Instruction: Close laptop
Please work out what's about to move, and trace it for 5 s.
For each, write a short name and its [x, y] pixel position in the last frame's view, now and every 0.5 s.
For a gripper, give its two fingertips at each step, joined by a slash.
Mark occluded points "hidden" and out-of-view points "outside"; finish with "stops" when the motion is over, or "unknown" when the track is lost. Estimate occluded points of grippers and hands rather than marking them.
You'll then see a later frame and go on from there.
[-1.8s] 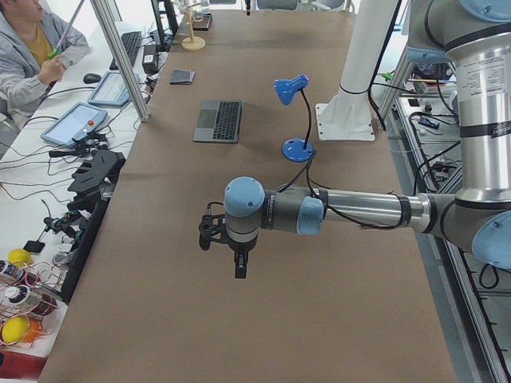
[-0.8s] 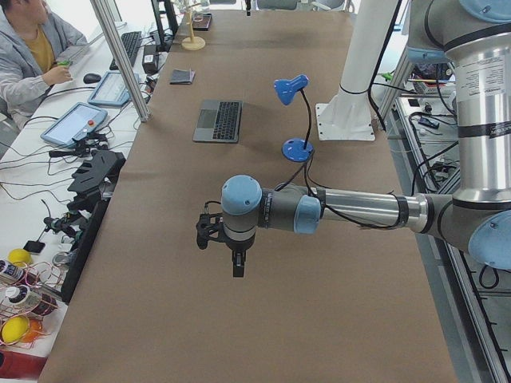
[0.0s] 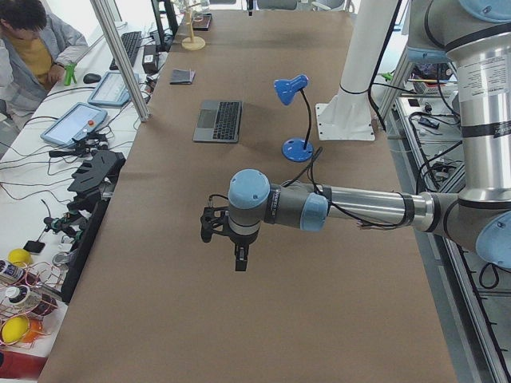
robot's left gripper: [240, 266]/[242, 237] [240, 246]/[242, 218] [249, 187]/[249, 164] [259, 136]/[259, 130] [256, 116]/[256, 116] [253, 115]/[253, 115] [253, 113]/[253, 113] [249, 111]/[249, 111] [241, 106]/[241, 106] [235, 108]/[235, 108] [229, 108]/[229, 108]
robot's right gripper: [250, 17]/[248, 11] [250, 17]/[248, 12] [250, 23]/[250, 19] [264, 35]/[264, 34] [269, 54]/[269, 54] [268, 68]/[268, 68] [263, 74]/[263, 74] [258, 75]/[258, 75] [253, 74]/[253, 74] [246, 76]/[246, 76] [234, 79]/[234, 79]

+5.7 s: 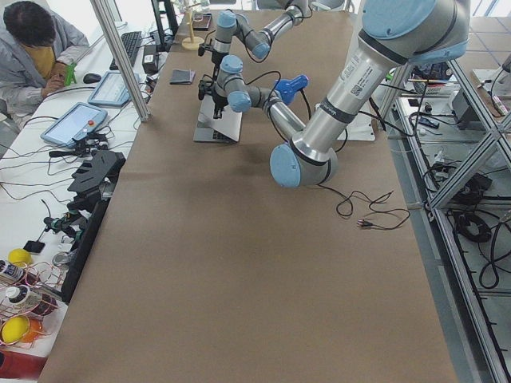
robot's left gripper: [216, 118]/[216, 118] [208, 129]/[208, 129] [205, 131]/[205, 131] [207, 129]/[207, 129] [213, 152]/[213, 152] [235, 209]/[235, 209] [258, 260]/[258, 260] [263, 278]/[263, 267] [264, 284]/[264, 256] [251, 275]/[254, 248] [244, 275]/[247, 246]
robot's right gripper: [216, 89]/[216, 89] [211, 97]/[211, 97] [212, 101]/[212, 101] [209, 89]/[209, 89] [218, 44]/[218, 44] [240, 21]/[240, 21] [250, 14]/[250, 14] [250, 14]/[249, 10] [251, 15]/[248, 7] [250, 17]/[247, 10] [249, 19]/[246, 12]

